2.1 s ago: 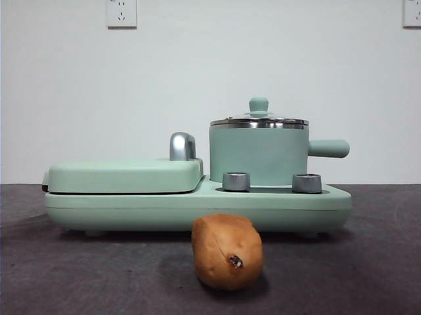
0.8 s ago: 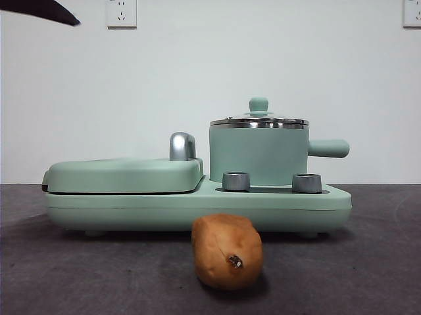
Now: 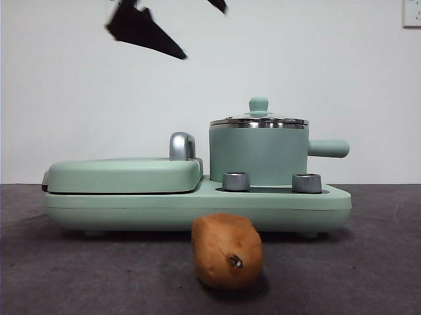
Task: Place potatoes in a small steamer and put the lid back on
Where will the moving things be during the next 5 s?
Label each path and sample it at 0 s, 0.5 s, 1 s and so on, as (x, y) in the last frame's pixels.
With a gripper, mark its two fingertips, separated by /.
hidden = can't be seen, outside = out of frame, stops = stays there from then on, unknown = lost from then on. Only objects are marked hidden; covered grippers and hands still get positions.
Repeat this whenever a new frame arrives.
glass lid with green knob: (259, 118) (259, 118) (259, 118) (258, 115) (233, 92) (173, 52) (113, 34) (69, 29) stops
orange-brown potato: (227, 251) (227, 251) (227, 251) (227, 251) (227, 251) (227, 251) (227, 251) (227, 251) (225, 237) (221, 148) (259, 102)
left gripper: (187, 58)/(226, 13) (232, 78)/(271, 62) (248, 110)/(279, 105) (253, 108)/(273, 107) (227, 81)/(249, 79) (167, 35)/(191, 32) (105, 15)/(133, 12) (59, 7)/(89, 4) stops
right gripper: outside outside outside outside outside (281, 31)/(343, 82) (202, 124)/(281, 156) (183, 229)/(270, 237) (197, 251)/(258, 240) (198, 157)/(248, 152) (244, 105)/(278, 104)

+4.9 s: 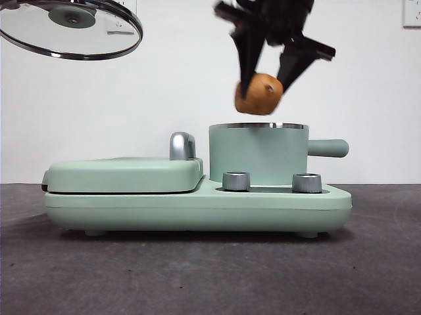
glass lid with green knob: (70, 27) (70, 27) (70, 27) (70, 28) (77, 29) (126, 43) (187, 75) (232, 80) (255, 103) (255, 111) (259, 114)
orange-brown potato: (259, 94) (261, 132) hidden hidden hidden hidden hidden hidden hidden hidden hidden
left gripper: (60, 5)/(90, 2) (60, 5)/(90, 2) (60, 5)/(90, 2) (61, 7)/(91, 3) (70, 10)/(99, 7) (118, 24)/(145, 20) (179, 58)/(204, 55) (224, 68)/(246, 63) (249, 93)/(270, 91) (249, 103)/(271, 101) (252, 109)/(273, 107)
right gripper: (243, 99)/(279, 97) (247, 128)/(275, 129) (251, 143)/(282, 145) (242, 108)/(275, 115) (269, 43)/(304, 53) outside outside outside outside outside outside

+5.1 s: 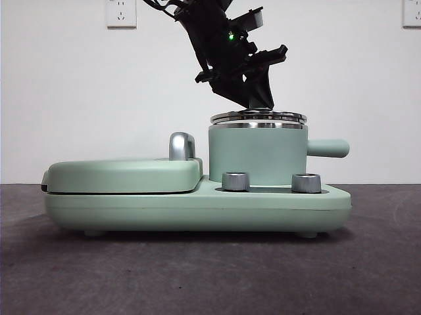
glass lid with green knob: (259, 115) (261, 114) (261, 115) (255, 115) (248, 113) (232, 77) (235, 77) (240, 102) (252, 108) (255, 115) (260, 118)
left gripper: (253, 110)/(274, 108) (255, 109)/(276, 107) (255, 109)/(276, 107) (249, 109)/(271, 109) (243, 107)/(265, 107) (224, 62)/(248, 57) (226, 63)/(249, 58) (232, 91)/(254, 87) (245, 98)/(266, 96) (249, 108)/(270, 106) (254, 111)/(275, 109)

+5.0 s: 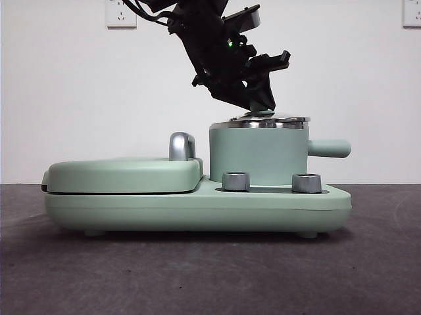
left gripper: (254, 111)/(275, 109) (254, 111)/(275, 109) (253, 110)/(274, 109) (253, 109)/(274, 108) (252, 111)/(283, 111) (207, 54)/(257, 46) outside outside outside outside outside

